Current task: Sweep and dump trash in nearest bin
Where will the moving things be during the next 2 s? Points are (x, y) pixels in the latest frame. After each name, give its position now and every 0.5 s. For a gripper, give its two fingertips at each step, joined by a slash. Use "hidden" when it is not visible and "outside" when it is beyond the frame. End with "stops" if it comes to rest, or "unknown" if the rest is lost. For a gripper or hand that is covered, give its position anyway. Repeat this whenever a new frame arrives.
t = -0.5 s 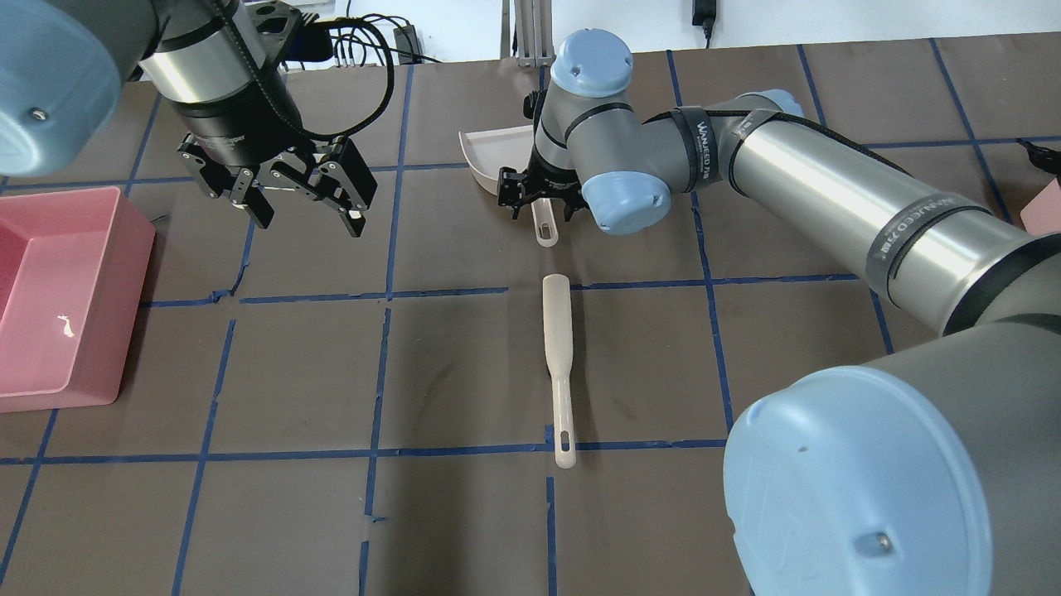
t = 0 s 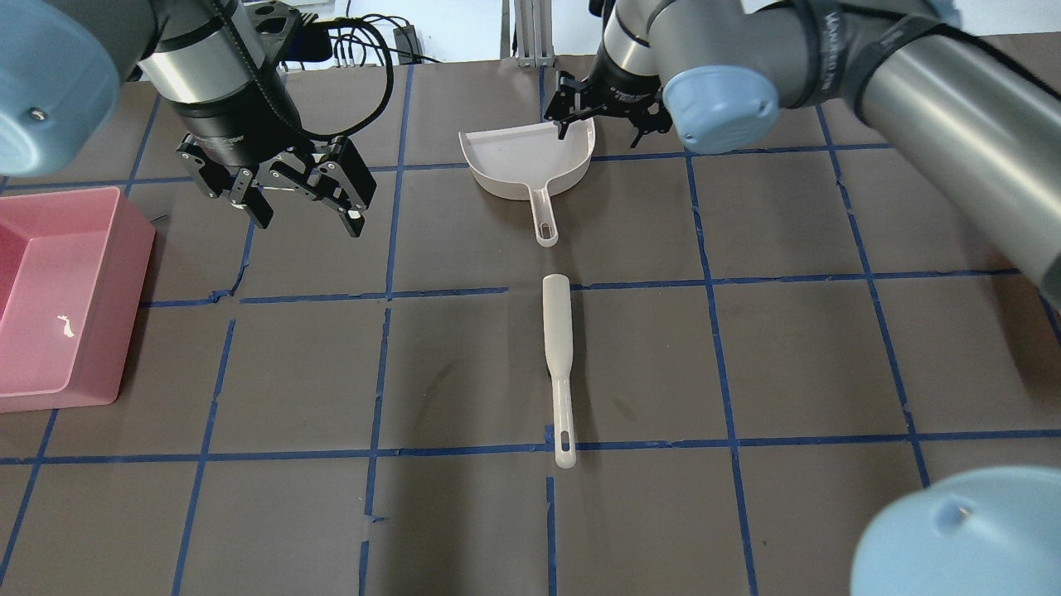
robot's right gripper: (565, 135)/(631, 143) (644, 136)/(721, 144) (668, 153)/(747, 160) (678, 184)/(759, 190) (697, 187)/(777, 192)

